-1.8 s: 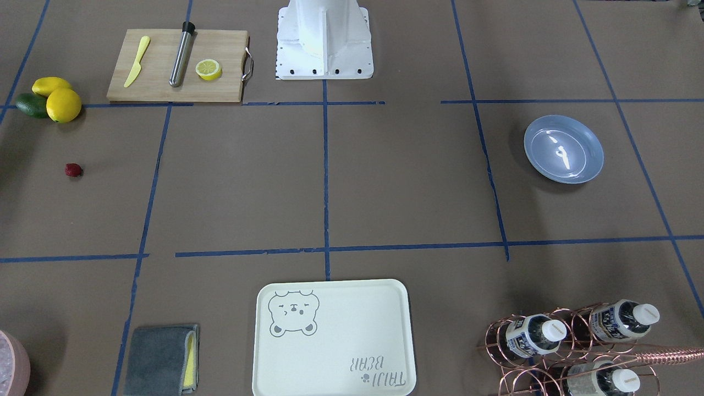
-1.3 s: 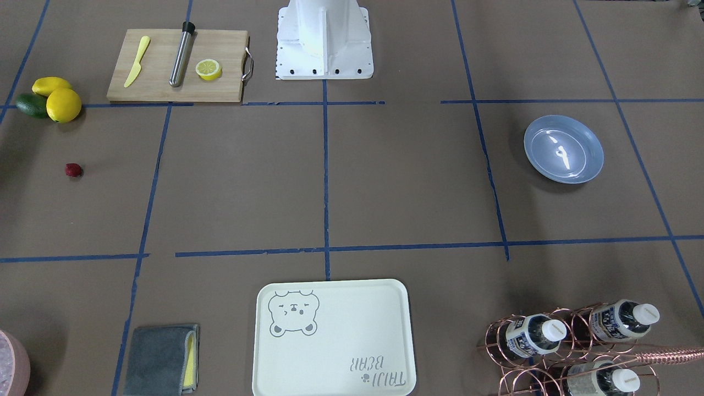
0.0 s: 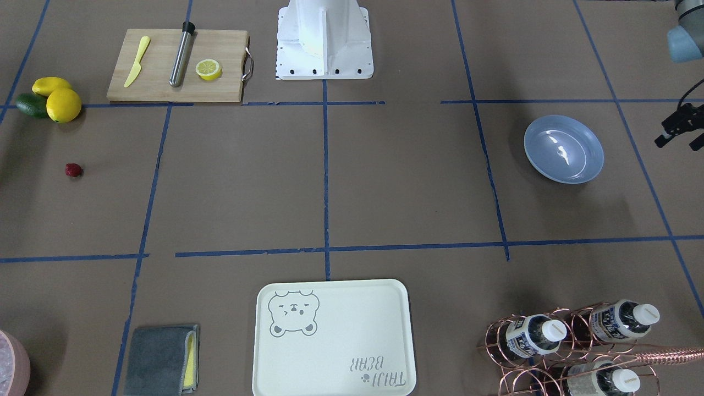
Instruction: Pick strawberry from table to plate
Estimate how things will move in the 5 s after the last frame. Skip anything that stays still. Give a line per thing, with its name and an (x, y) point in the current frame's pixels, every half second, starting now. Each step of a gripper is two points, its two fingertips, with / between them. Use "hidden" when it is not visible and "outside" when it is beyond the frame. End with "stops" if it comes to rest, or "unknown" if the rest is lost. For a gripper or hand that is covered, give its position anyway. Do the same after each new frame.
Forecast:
blue plate: (563, 148) (563, 148) (563, 148) (563, 148) (563, 148) (563, 148) (563, 148) (560, 148) (557, 148) (549, 149) (459, 171)
robot's left gripper: (671, 145)/(641, 142) (638, 144)/(610, 143) (626, 146)/(600, 147) (617, 148)/(594, 148) (611, 151)/(590, 151) (605, 152)/(587, 152) (601, 153)/(584, 153) (589, 155)/(587, 155) (587, 140)/(585, 140) (587, 146)/(586, 145) (487, 163)/(486, 163)

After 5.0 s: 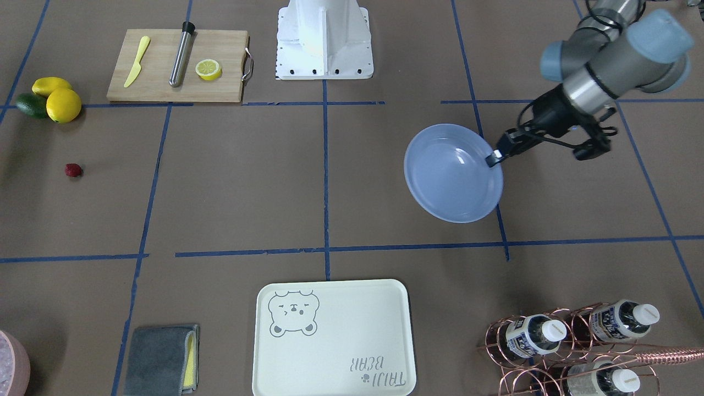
blue plate: (453, 173) (390, 170) (329, 167) stops
red strawberry: (74, 171) (74, 171) (74, 171) (74, 171) (74, 171) (74, 171) (74, 171) (74, 171) (74, 171) (93, 169) (149, 163)
robot's left gripper: (480, 163)/(478, 163) (383, 159)/(381, 159) (366, 153)/(365, 153) (375, 149)/(362, 151) (416, 146)/(382, 150) (440, 151)/(404, 155) (441, 150)/(405, 154) (441, 151)/(405, 155) (442, 152)/(406, 157) (443, 152)/(407, 157) (470, 160)/(431, 164)
robot's right gripper: outside outside outside outside (50, 140)/(8, 145) (69, 160)/(30, 165) (86, 166)/(47, 171) (91, 167)/(55, 172) (85, 173)/(69, 175) (90, 169)/(76, 172) (138, 166)/(124, 168)

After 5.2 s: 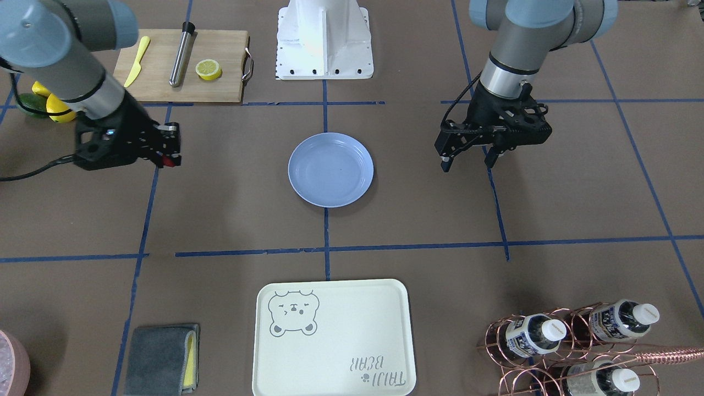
red strawberry: (168, 162) hidden hidden hidden hidden (333, 169) stops
robot's left gripper: (485, 165)/(445, 168) (549, 175)/(504, 175) (608, 182)/(559, 179) (612, 182)/(563, 179) (612, 182)/(563, 179) (615, 182)/(566, 179) (662, 177)/(611, 173) outside outside outside outside
robot's right gripper: (177, 164)/(162, 166) (278, 161)/(264, 163) (331, 167)/(318, 169) (340, 173)/(327, 175) (342, 175)/(327, 177) (353, 167)/(316, 172) (287, 154)/(242, 159) (140, 156)/(85, 168) outside outside outside

